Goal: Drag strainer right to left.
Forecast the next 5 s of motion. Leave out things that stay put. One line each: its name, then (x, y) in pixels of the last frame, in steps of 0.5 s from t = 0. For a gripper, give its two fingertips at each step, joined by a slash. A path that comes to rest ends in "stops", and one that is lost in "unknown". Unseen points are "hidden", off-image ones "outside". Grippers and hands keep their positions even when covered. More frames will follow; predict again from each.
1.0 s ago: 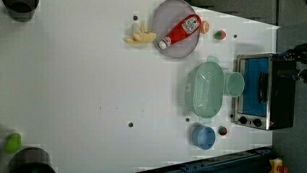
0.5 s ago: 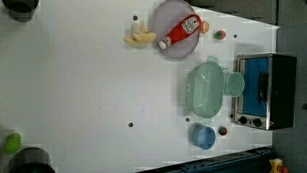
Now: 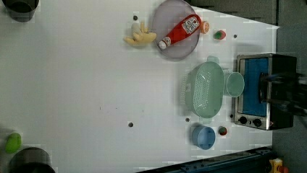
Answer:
green oval strainer: (204, 90) (204, 90) (204, 90) (200, 89) (195, 89) (187, 90) (178, 93) (169, 95) (160, 97) (145, 97) (131, 98)
black robot gripper: (261, 79)/(264, 101) (201, 95)/(208, 114) (196, 79)/(194, 100) (193, 81)/(191, 101) (187, 82)/(186, 103) (178, 83)/(178, 104) (168, 85)/(168, 106) (158, 85)/(159, 108) (149, 86)/(149, 109) (132, 85)/(132, 108) (115, 86)/(116, 110)

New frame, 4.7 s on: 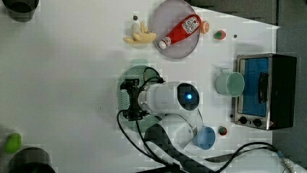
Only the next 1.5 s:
green oval strainer: (136, 98) (128, 98) (124, 97) (120, 96)
black robot gripper: (121, 87)/(122, 111) (112, 85)/(112, 110) (118, 89)/(122, 112) (124, 92)/(133, 115)

